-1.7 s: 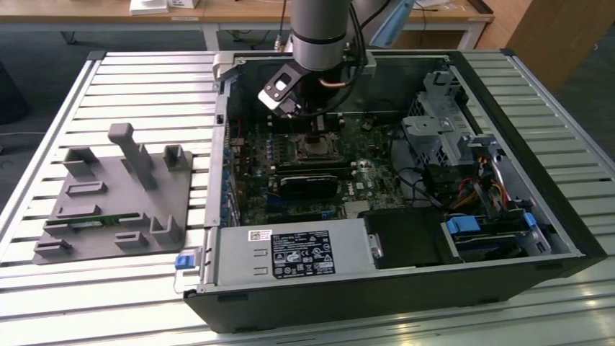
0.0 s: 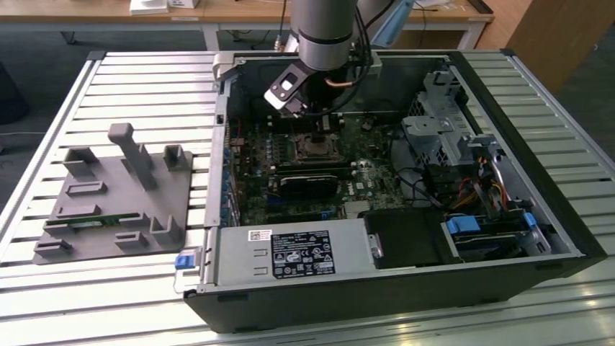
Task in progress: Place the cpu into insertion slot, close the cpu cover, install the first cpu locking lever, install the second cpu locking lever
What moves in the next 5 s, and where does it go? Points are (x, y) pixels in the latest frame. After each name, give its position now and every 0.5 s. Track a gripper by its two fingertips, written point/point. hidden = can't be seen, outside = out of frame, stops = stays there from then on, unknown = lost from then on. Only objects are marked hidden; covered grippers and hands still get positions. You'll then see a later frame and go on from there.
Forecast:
gripper: (317, 148)/(317, 148) (317, 148)/(317, 147) (317, 147)/(317, 147) (318, 145)/(317, 145) (318, 142)/(318, 142) (318, 139)/(318, 138) (319, 135)/(319, 135) stops

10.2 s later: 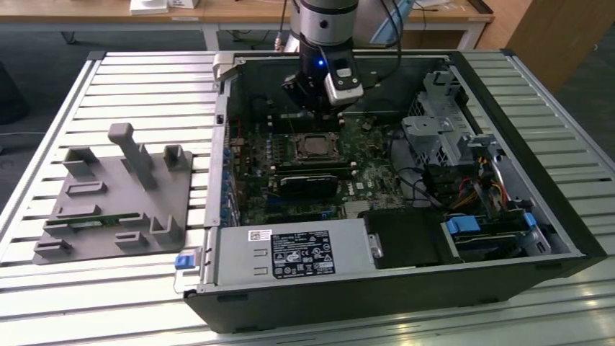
gripper: (317, 133)/(317, 133) (317, 133)/(317, 133) (317, 133)/(317, 133) (317, 133)/(317, 133) (316, 130)/(316, 130) (311, 130)/(311, 130) (308, 131)/(308, 131) (300, 131)/(300, 131) (291, 132)/(291, 132) (286, 132)/(286, 132) (283, 131)/(283, 131)

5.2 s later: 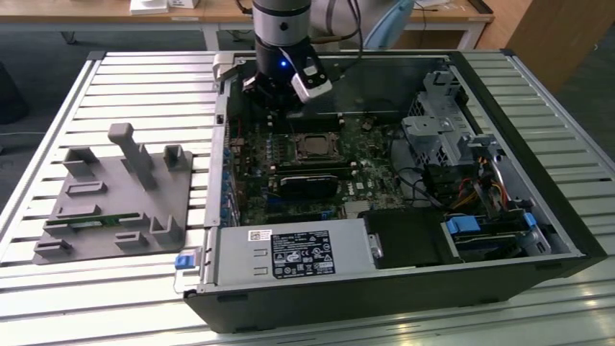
metal cpu locking lever: (292, 126) (292, 126) (292, 126) (292, 126) (292, 126) (292, 126) (295, 124) (301, 125) (310, 128) stops
gripper: (282, 131)/(282, 131) (280, 128)/(280, 128) (280, 125)/(280, 125) (280, 123)/(280, 123) (280, 122)/(280, 122) (284, 122)/(283, 122) (289, 121)/(289, 121) (294, 121)/(294, 121) (298, 121)/(298, 121) stops

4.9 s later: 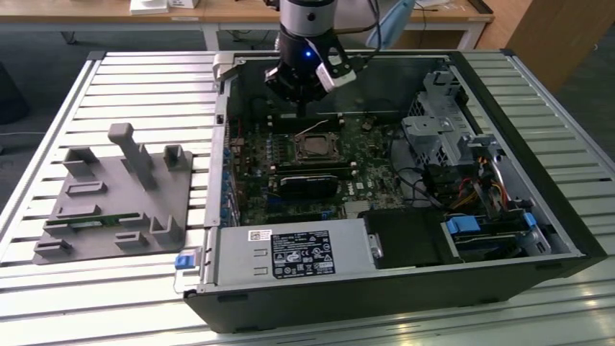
gripper: (300, 121)/(300, 121) (300, 119)/(300, 119) (304, 122)/(304, 122) (306, 125)/(305, 125) (307, 126)/(307, 126) (310, 126)/(309, 126) stops

